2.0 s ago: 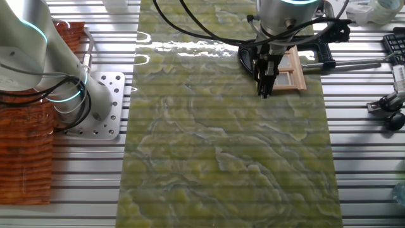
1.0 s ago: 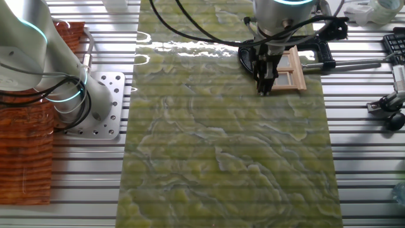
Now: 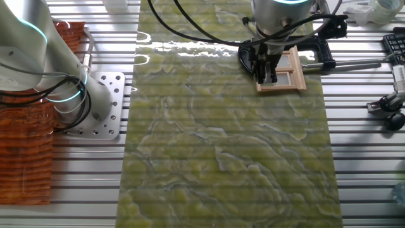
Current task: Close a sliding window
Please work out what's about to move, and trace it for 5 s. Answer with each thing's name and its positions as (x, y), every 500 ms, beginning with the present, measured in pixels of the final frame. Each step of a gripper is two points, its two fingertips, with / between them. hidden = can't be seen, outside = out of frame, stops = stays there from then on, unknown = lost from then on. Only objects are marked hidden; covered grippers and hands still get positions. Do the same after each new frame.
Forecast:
wood-framed sliding window pane: (268, 80) (268, 80) (269, 80) (272, 79) (275, 79) (277, 79) (279, 79) stops
gripper: (258, 80)/(258, 80) (258, 80)/(258, 80) (258, 79)/(258, 79) (260, 79)/(260, 79) (260, 79)/(260, 79) (259, 79)/(259, 79) (260, 79)/(260, 79) (267, 75)/(267, 75) (279, 66)/(279, 66) (284, 64)/(284, 64) (296, 59)/(296, 59)

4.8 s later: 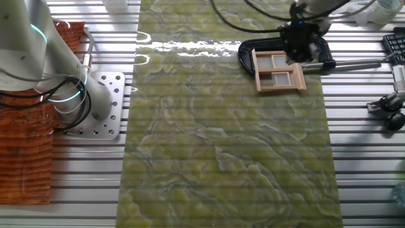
gripper: (290, 63)/(290, 63) (299, 58)/(299, 58) (301, 61)/(301, 61) (298, 68)/(298, 68) (296, 68)/(296, 68) (293, 66)/(293, 66) (293, 66)/(293, 66) (293, 66)/(293, 66) (293, 66)/(293, 66) (292, 67)/(292, 67) (288, 72)/(288, 72)

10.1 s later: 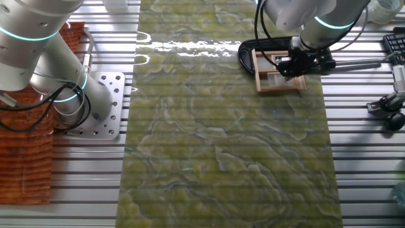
wood-framed sliding window pane: (277, 79) (277, 79) (277, 79) (277, 79) (277, 79) (277, 79) (277, 79) (275, 79) (273, 79) (270, 80) (268, 80)
gripper: (286, 80)/(286, 80) (285, 74)/(285, 74) (288, 73)/(288, 73) (291, 76)/(291, 76) (287, 79)/(287, 79) (287, 80)/(287, 80) (286, 80)/(286, 80) (285, 80)/(285, 80) (282, 81)/(282, 81) (279, 81)/(279, 81) (276, 80)/(276, 80)

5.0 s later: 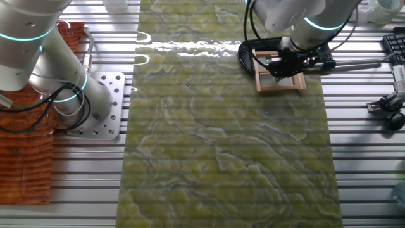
gripper: (276, 80)/(276, 80) (279, 77)/(279, 77) (282, 76)/(282, 76) (283, 79)/(283, 79) (281, 80)/(281, 80) (279, 81)/(279, 81) (277, 81)/(277, 81) (277, 81)/(277, 81) (278, 79)/(278, 79) (284, 76)/(284, 76) (285, 78)/(285, 78)

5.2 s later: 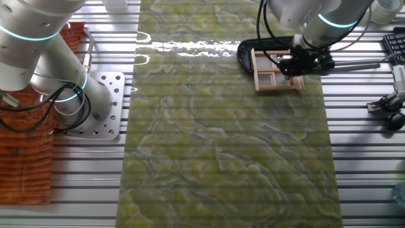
gripper: (286, 79)/(286, 79) (287, 80)/(287, 80) (285, 81)/(285, 81) (286, 82)/(286, 82) (288, 82)/(288, 82) (288, 82)/(288, 82) (287, 77)/(287, 77) (280, 79)/(280, 79) (281, 79)/(281, 79) (280, 81)/(280, 81) (278, 82)/(278, 82)

